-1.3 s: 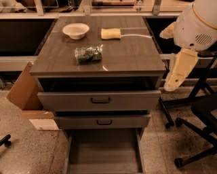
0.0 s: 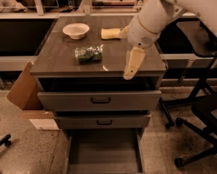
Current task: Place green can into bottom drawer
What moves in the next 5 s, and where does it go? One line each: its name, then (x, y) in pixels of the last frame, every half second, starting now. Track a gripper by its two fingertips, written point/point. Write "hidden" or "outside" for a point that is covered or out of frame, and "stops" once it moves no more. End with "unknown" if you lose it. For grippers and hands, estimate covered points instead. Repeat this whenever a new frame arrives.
green can: (89, 54) (89, 54) (89, 54) (89, 54) (89, 54) (86, 57) (83, 60) (84, 63) (89, 70) (94, 80) (99, 95)
robot gripper: (127, 77)/(120, 34) (115, 75)/(106, 35) (107, 72)/(98, 36) (101, 71)/(93, 37) (97, 71)/(90, 38) (93, 71)/(88, 48) (93, 69)/(88, 54) (95, 71)/(91, 56) (101, 79)/(96, 61) (105, 89)/(99, 71) (110, 104)/(105, 86)

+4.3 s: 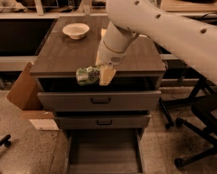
green can: (92, 75) (97, 90) (103, 105) (104, 107) (108, 116) (109, 125) (110, 135) (109, 137) (107, 143) (106, 149) (105, 153)
robot gripper: (103, 84)/(97, 66) (109, 99)/(103, 81) (114, 114)/(109, 96) (114, 117)/(109, 99) (118, 125)/(113, 107) (117, 134)/(113, 117) (117, 144)/(113, 127) (116, 146)/(112, 129) (115, 152)/(111, 136) (112, 158)/(110, 142) (111, 162)/(109, 147)

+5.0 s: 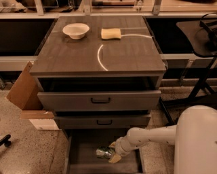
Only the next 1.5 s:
green can: (105, 153) (104, 154) (103, 154) (105, 160)
robot gripper: (111, 162)/(109, 147) (108, 163)/(108, 148) (106, 162)/(107, 149) (105, 165)/(107, 145)

